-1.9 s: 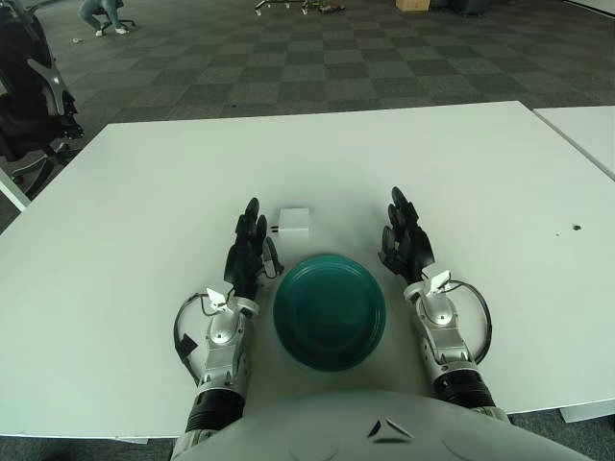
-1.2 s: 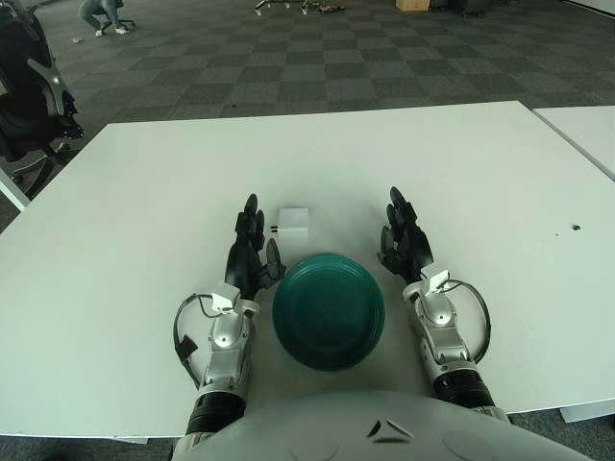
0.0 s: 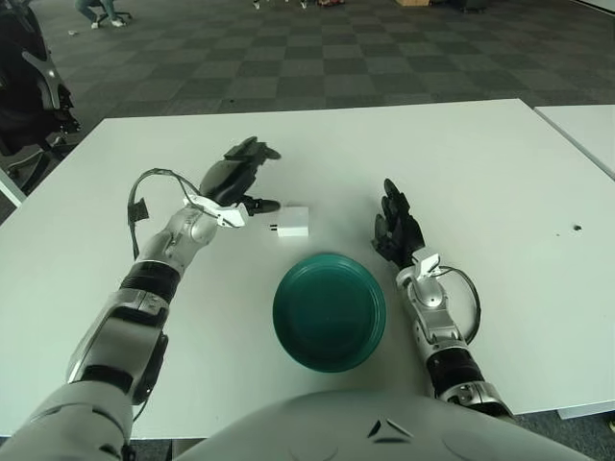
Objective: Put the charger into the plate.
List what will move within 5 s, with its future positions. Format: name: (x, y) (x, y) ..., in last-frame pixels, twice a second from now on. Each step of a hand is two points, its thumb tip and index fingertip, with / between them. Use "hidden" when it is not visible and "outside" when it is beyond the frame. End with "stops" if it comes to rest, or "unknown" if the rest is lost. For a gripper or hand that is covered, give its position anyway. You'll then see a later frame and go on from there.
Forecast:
white charger: (294, 222) (294, 222) (294, 222) (294, 222) (299, 217) (303, 208) (305, 205) (305, 205) (306, 205) (313, 205) (325, 207)
left robot hand: (280, 206)/(281, 157) (280, 229)/(291, 183) (282, 238)/(300, 194) (284, 248)/(308, 205) (291, 246)/(314, 202) (298, 237)/(313, 191) (301, 232)/(310, 186) (303, 230)/(310, 185) (306, 230)/(312, 186) (314, 230)/(320, 187) (323, 234)/(332, 192)
right robot hand: (379, 214)/(387, 179) (376, 210)/(385, 176) (373, 208)/(383, 174) (371, 206)/(381, 173) (369, 205)/(379, 171) stops

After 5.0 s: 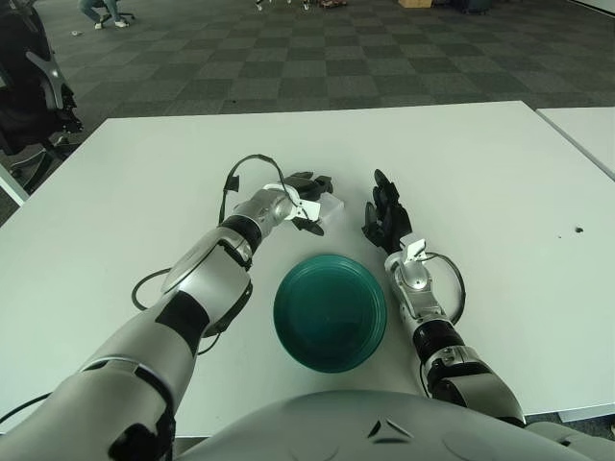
white charger: (325, 207) (325, 207) (321, 206) (316, 204) (316, 204) (318, 193) (322, 180) (327, 171) (323, 209) (320, 247) (315, 264)
left robot hand: (323, 234)/(332, 192) (322, 234)/(332, 193) (318, 230)/(328, 191) (311, 226)/(325, 187) (309, 222)/(328, 186) (311, 212)/(334, 173) (313, 203)/(344, 158) (317, 197)/(357, 146) (308, 232)/(358, 189) (299, 268)/(360, 232) (292, 282)/(353, 254)

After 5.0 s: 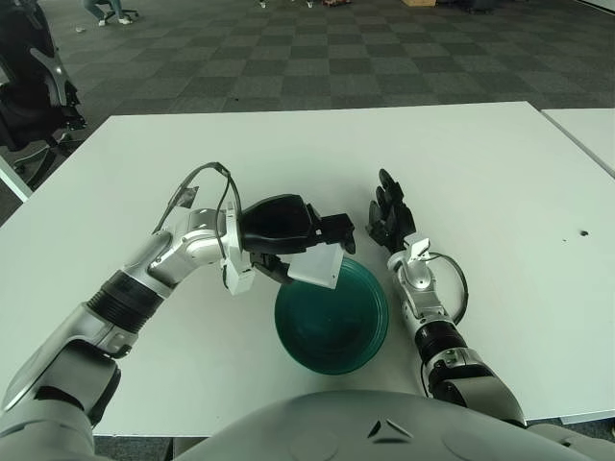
white charger: (315, 264) (314, 270) (321, 284) (327, 279) stops
left robot hand: (292, 282)/(353, 254) (284, 296)/(351, 256) (291, 302)/(358, 255) (291, 306)/(361, 257) (288, 301)/(352, 253) (271, 264)/(297, 219) (255, 227)/(242, 185) (252, 232)/(229, 190) (252, 247)/(227, 205) (255, 256)/(229, 212) (256, 253)/(227, 203)
right robot hand: (373, 201)/(381, 169) (373, 202)/(381, 169) (373, 203)/(380, 170) (374, 205)/(379, 171) (373, 206)/(379, 172) (374, 205)/(382, 171) (375, 203)/(386, 171) (375, 204)/(385, 172) (375, 206)/(384, 172) (377, 209)/(384, 174) (398, 234)/(406, 183)

